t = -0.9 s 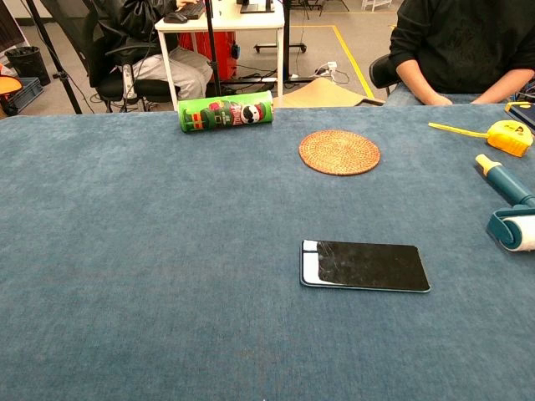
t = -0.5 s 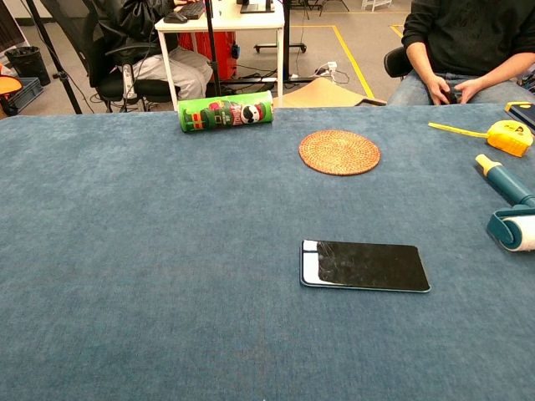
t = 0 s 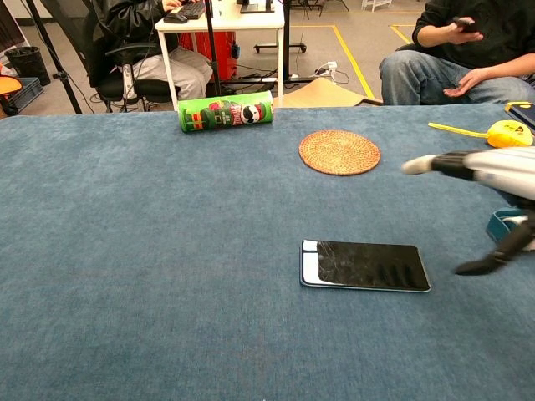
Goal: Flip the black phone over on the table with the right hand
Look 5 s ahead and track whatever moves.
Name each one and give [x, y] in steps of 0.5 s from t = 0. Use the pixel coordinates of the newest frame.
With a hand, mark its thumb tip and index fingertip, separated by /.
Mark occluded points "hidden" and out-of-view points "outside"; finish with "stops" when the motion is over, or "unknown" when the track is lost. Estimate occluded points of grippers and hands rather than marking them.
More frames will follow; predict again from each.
black phone with light blue back: [364, 266] [364, 266] [364, 266] [364, 266] [367, 269] [350, 245] [319, 205] [314, 195] [344, 206] [378, 222] [373, 236]
right robot hand: [456, 271]/[404, 169] [342, 274]/[318, 206] [335, 290]/[309, 219] [329, 298]/[305, 227] [329, 299]/[314, 240] [312, 264]/[304, 210] [288, 197]/[293, 154] [303, 149]/[308, 146] [348, 154]/[332, 183] [383, 165]/[370, 185] [403, 170]/[397, 118]
human hand (person in black sweatshirt) on the left: [465, 25]/[481, 37] [487, 13]/[504, 18] [489, 19]/[504, 24] [501, 15]/[514, 22] [500, 13]/[515, 19] [508, 3]/[523, 6] [511, 1]/[525, 5] [510, 2]/[524, 7] [508, 6]/[521, 10] stops
human hand (person in black sweatshirt) on the right: [458, 83]/[444, 92] [449, 89]/[441, 98] [438, 88]/[431, 97] [437, 89]/[430, 98] [437, 87]/[431, 96] [427, 69]/[413, 71] [426, 66]/[410, 65] stops
human hand (person in leather jacket): [176, 7]/[181, 3] [177, 11]/[182, 7] [181, 5]/[190, 3] [185, 3]/[196, 1] [188, 3]/[198, 2] [185, 1]/[195, 0] [176, 5]/[182, 1] [175, 12]/[179, 6] [174, 10]/[179, 5] [177, 5]/[183, 1] [183, 3]/[191, 1]

